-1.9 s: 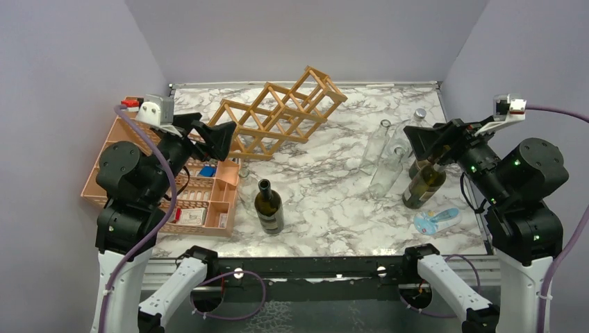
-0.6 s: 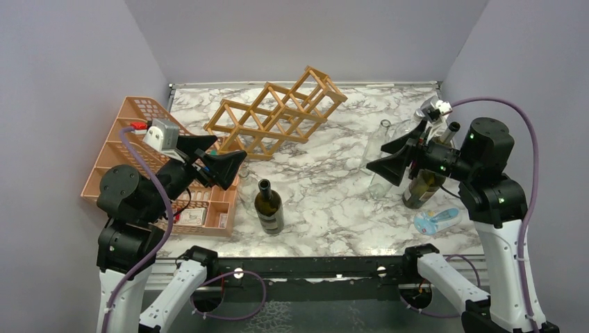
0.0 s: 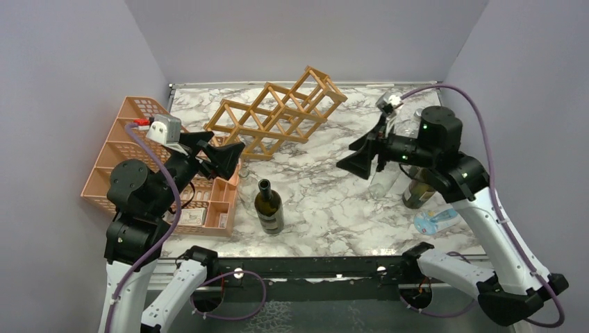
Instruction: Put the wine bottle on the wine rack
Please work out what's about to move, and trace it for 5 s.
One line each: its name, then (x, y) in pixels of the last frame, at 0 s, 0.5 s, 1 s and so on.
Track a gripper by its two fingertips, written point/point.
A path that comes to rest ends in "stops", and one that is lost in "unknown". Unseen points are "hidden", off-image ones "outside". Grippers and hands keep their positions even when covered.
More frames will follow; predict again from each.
green wine bottle with label: (269, 210) (269, 210) (270, 208) (271, 206) (279, 200) (306, 184) (316, 171) (313, 167) (311, 164) (313, 156) (315, 131)
robot's left gripper: (214, 131)/(243, 141) (206, 121)/(237, 128) (209, 115)/(239, 119) (212, 119)/(241, 123) (220, 133)/(248, 141) (257, 141)/(277, 155) (291, 145)/(306, 167) (310, 159)/(322, 186) (314, 158)/(322, 183) (311, 144)/(319, 170) (324, 110)/(324, 133)
robot's right gripper: (337, 163)/(348, 147) (290, 205)/(298, 179) (265, 201)/(274, 173) (257, 194)/(262, 177) (268, 182)/(272, 173) (304, 155)/(312, 149) (324, 134)/(334, 131) (319, 131)/(328, 127) (318, 139)/(327, 133) (334, 149)/(356, 131) (340, 158)/(363, 143)

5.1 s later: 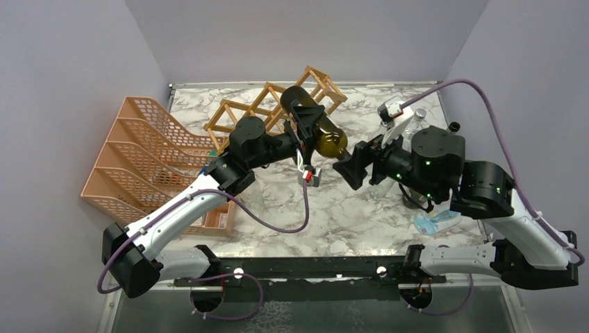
green wine bottle with label: (315, 123) (313, 131) (308, 127) (306, 128) (332, 104) (335, 119) (326, 142) (325, 159) (318, 153) (309, 144) (303, 139)
wooden lattice wine rack: (276, 114) (276, 114) (276, 114) (276, 114) (276, 114) (276, 114) (276, 114) (276, 114) (276, 114) (272, 111) (266, 106)
robot's left gripper: (325, 109)/(324, 130) (327, 121)/(319, 138) (325, 119)/(316, 135) (323, 118)/(314, 136) (324, 110)/(320, 131) (290, 100)/(310, 134) (274, 119)/(301, 134) (270, 131)/(298, 141) (262, 131)/(292, 139) stops
robot's right gripper: (335, 163)/(358, 148) (331, 178)/(354, 165) (325, 169)/(336, 164) (325, 170)/(333, 166) (341, 151)/(350, 148) (344, 165)/(352, 162) (339, 188)/(347, 184) (339, 198)/(347, 195) (330, 187)/(337, 184) (323, 180)/(330, 177) (319, 174)/(325, 171)

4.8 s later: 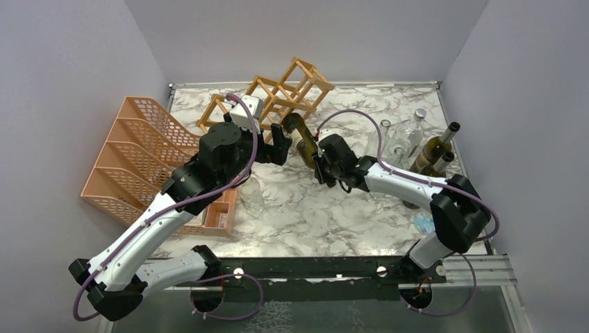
green wine bottle with label: (303, 140) (303, 136) (297, 128) (291, 120) (286, 112) stops
robot's left gripper: (261, 131)/(291, 139) (262, 128)/(293, 135) (264, 124)/(294, 132) (261, 124)/(292, 131) (259, 124)/(290, 131) (257, 121)/(288, 128) (250, 111)/(283, 119) (232, 124)/(265, 133) (223, 121)/(255, 128) (195, 125)/(228, 124) (197, 128)/(228, 125)
robot's right gripper: (317, 174)/(324, 170) (318, 169)/(325, 166) (311, 161)/(317, 158) (304, 148)/(310, 145) (294, 135)/(303, 130) (289, 131)/(303, 123) (295, 127)/(310, 119) (298, 180)/(309, 169) (258, 192)/(270, 176) (239, 190)/(250, 175) (235, 180)/(244, 168)

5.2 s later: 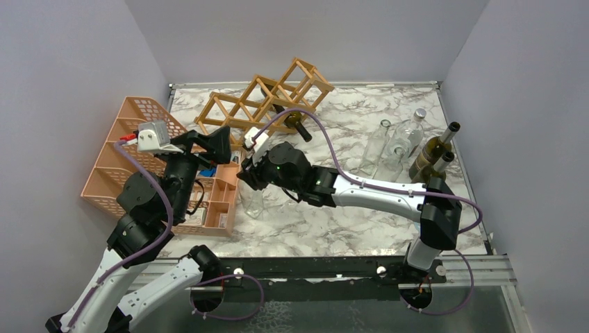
clear glass bottle: (251, 194) (290, 188) (307, 179) (311, 173) (312, 171) (317, 160) (323, 147) (327, 137) (327, 134) (327, 133) (330, 128)
robot's left gripper: (197, 129)/(228, 125) (221, 134)/(254, 140) (286, 159)/(304, 182) (303, 168)/(316, 191) (310, 170)/(318, 188) (309, 153)/(317, 171) (326, 123)/(328, 139) (334, 127)/(331, 141) (334, 129)/(329, 142) (333, 129)/(328, 141) (334, 119)/(333, 144)
robot's right gripper: (239, 173)/(244, 167) (280, 165)/(287, 160) (312, 153)/(321, 149) (318, 147)/(327, 144) (319, 148)/(328, 145) (327, 158)/(346, 148) (357, 157)/(378, 144) (339, 170)/(366, 157) (333, 174)/(356, 162) (336, 172)/(353, 163) (339, 165)/(357, 158)

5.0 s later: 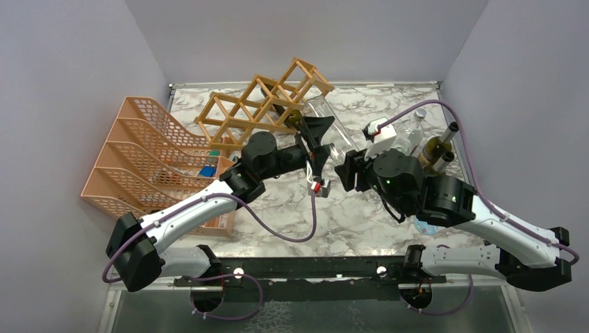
clear glass bottle: (330, 128) (334, 128) (300, 154) (279, 155) (269, 149) (263, 142) (254, 137) (249, 131) (244, 126) stops
robot's left gripper: (334, 119)/(333, 144) (300, 125)/(310, 155) (259, 113)/(292, 126) (252, 113)/(283, 121) (231, 116)/(258, 114) (223, 120)/(250, 116) (220, 120)/(248, 117) stops
robot's right gripper: (339, 165)/(357, 158) (338, 163)/(357, 158) (310, 188)/(326, 182) (285, 191)/(299, 185) (277, 180)/(291, 175) (274, 174)/(287, 169) (265, 167)/(278, 165) (259, 159)/(273, 158) (252, 150)/(265, 149) (248, 147)/(263, 145) (248, 148)/(270, 145)

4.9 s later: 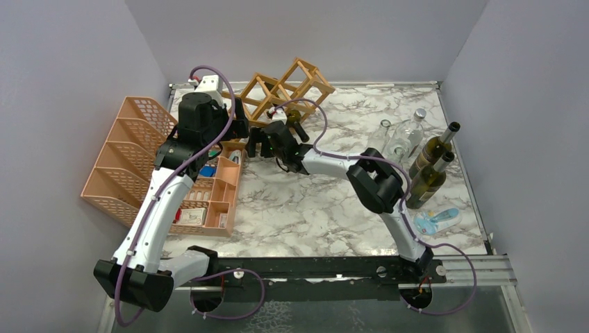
clear glass bottle: (387, 172) (387, 172) (387, 172) (387, 172) (384, 174) (380, 176) (377, 179) (350, 187) (333, 193) (328, 194) (326, 192)
robot's left gripper: (218, 122)/(246, 121) (219, 121)/(248, 121) (237, 134)/(262, 138) (242, 134)/(266, 138) (243, 133)/(267, 137) (244, 132)/(268, 137) (253, 134)/(274, 141) (288, 149)/(302, 162) (311, 183)/(322, 203) (314, 188)/(324, 212) (320, 194)/(324, 210)
robot's right gripper: (247, 148)/(269, 145) (253, 142)/(275, 138) (301, 149)/(326, 141) (363, 131)/(394, 129) (390, 139)/(414, 143) (396, 150)/(406, 152) (385, 152)/(394, 153) (356, 154)/(364, 153) (342, 160)/(348, 157) (334, 167)/(339, 163) (332, 165)/(336, 160)

